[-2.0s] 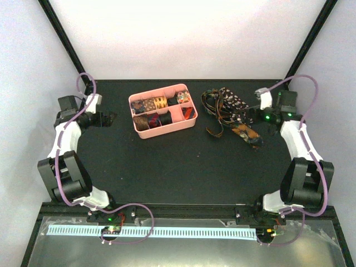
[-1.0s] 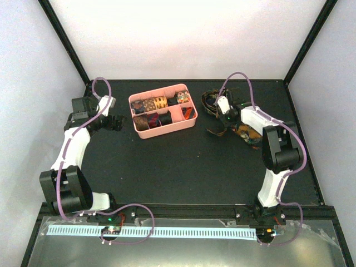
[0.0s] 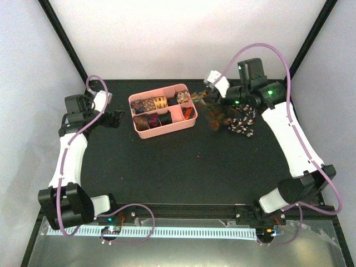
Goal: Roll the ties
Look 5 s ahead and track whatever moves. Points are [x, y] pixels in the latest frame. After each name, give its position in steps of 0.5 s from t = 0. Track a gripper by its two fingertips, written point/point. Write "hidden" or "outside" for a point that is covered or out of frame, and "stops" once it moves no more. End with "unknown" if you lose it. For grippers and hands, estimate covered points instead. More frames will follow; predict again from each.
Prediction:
orange and green patterned tie: [213, 110] [189, 145] [198, 177] [199, 176] [199, 176] [199, 163] [198, 159] [198, 158] [199, 157] [200, 156] [201, 155]
left gripper: [123, 112]/[118, 125] [128, 118]/[120, 130] [139, 146]/[127, 155] [145, 183]/[132, 186] [142, 194]/[131, 194] [130, 166]/[121, 171] [128, 157]/[120, 162] [127, 157]/[120, 162] [125, 158]/[118, 163] [124, 158]/[116, 165] [122, 158]/[115, 166]
right gripper: [204, 97]/[206, 101] [209, 127]/[215, 130] [240, 163]/[253, 166] [239, 158]/[251, 161] [238, 162]/[249, 164] [244, 160]/[253, 162] [239, 161]/[249, 164] [239, 160]/[249, 163] [241, 158]/[251, 162] [243, 157]/[253, 160] [245, 155]/[254, 159]

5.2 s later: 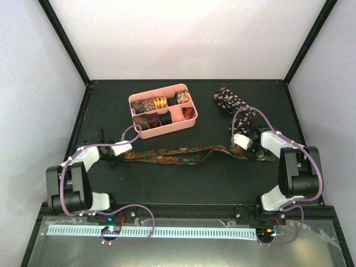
orange and green patterned tie: [202, 155] [203, 154] [206, 153] [208, 153] [209, 152] [209, 152] [210, 152] [210, 151] [212, 151] [215, 151] [215, 152]
left gripper: [121, 159]/[114, 166] [132, 159]/[124, 166] [140, 158]/[131, 163] [143, 156]/[134, 161] [139, 157]/[130, 162] [138, 158]/[129, 162] [137, 158]/[129, 161] [134, 157]/[126, 161] [144, 155]/[135, 159] [155, 152]/[146, 156] [149, 155]/[140, 158]

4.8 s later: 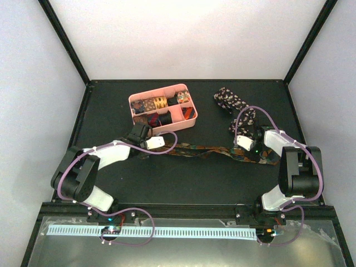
orange and green patterned tie: [215, 151] [216, 152] [217, 152] [216, 154] [213, 154] [203, 154] [205, 154] [219, 154] [232, 154] [234, 154] [235, 154]
left gripper: [149, 155]/[140, 158] [149, 154]/[140, 158] [163, 152]/[154, 155] [150, 159]/[141, 161] [140, 158]/[131, 162] [127, 144]/[120, 150] [126, 144]/[119, 150] [136, 146]/[120, 154] [161, 152]/[145, 156] [168, 144]/[156, 147] [168, 144]/[156, 146]
right gripper: [248, 156]/[258, 160] [249, 157]/[258, 161] [249, 157]/[258, 161] [249, 159]/[259, 162] [249, 158]/[259, 162] [252, 157]/[260, 161] [254, 157]/[263, 161] [272, 159]/[281, 163] [287, 149]/[295, 154] [264, 144]/[275, 149] [240, 149]/[251, 153]

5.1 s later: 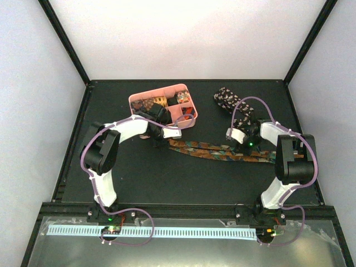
orange and green patterned tie: [235, 154] [235, 154] [236, 155] [240, 156] [244, 158] [250, 160] stops
left gripper: [168, 144]/[156, 146] [166, 147]/[154, 149] [165, 151]/[153, 154] [166, 154]/[154, 157] [172, 153]/[159, 156] [184, 144]/[168, 152] [194, 153]/[179, 156] [191, 161]/[178, 162] [182, 160]/[168, 164] [179, 157]/[165, 162] [182, 156]/[167, 161]
right gripper: [236, 150]/[248, 154] [238, 153]/[249, 156] [241, 156]/[252, 159] [245, 158]/[256, 160] [254, 154]/[265, 157] [262, 139]/[273, 145] [241, 119]/[246, 129] [230, 128]/[235, 137] [214, 143]/[222, 149] [205, 151]/[215, 155] [200, 157]/[209, 159]

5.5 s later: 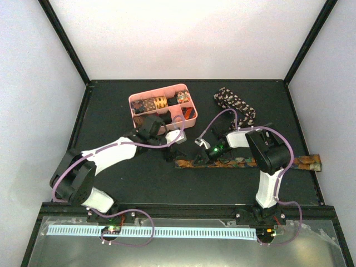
left gripper: [185, 155]/[169, 161] [181, 160]/[167, 164] [176, 168]/[164, 170] [183, 166]/[170, 168] [190, 164]/[177, 166] [191, 163]/[177, 165] [192, 162]/[179, 164] [192, 164]/[181, 167] [192, 168]/[181, 173] stops
right gripper: [194, 162]/[204, 163] [195, 162]/[205, 163] [196, 162]/[205, 163] [197, 161]/[206, 163] [199, 159]/[207, 161] [201, 154]/[209, 159] [200, 155]/[208, 159] [200, 156]/[208, 159] [200, 158]/[208, 160] [202, 157]/[211, 160] [202, 160]/[211, 161]

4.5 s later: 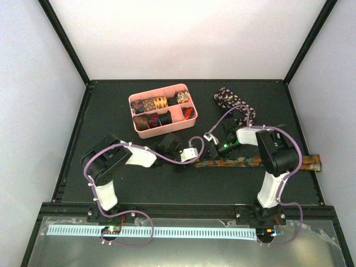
left gripper: [190, 167]/[179, 171] [190, 168]/[180, 173] [190, 168]/[179, 172] [187, 167]/[177, 172] [194, 162]/[186, 169] [200, 159]/[193, 166] [200, 162]/[190, 168] [199, 164]/[189, 169] stops

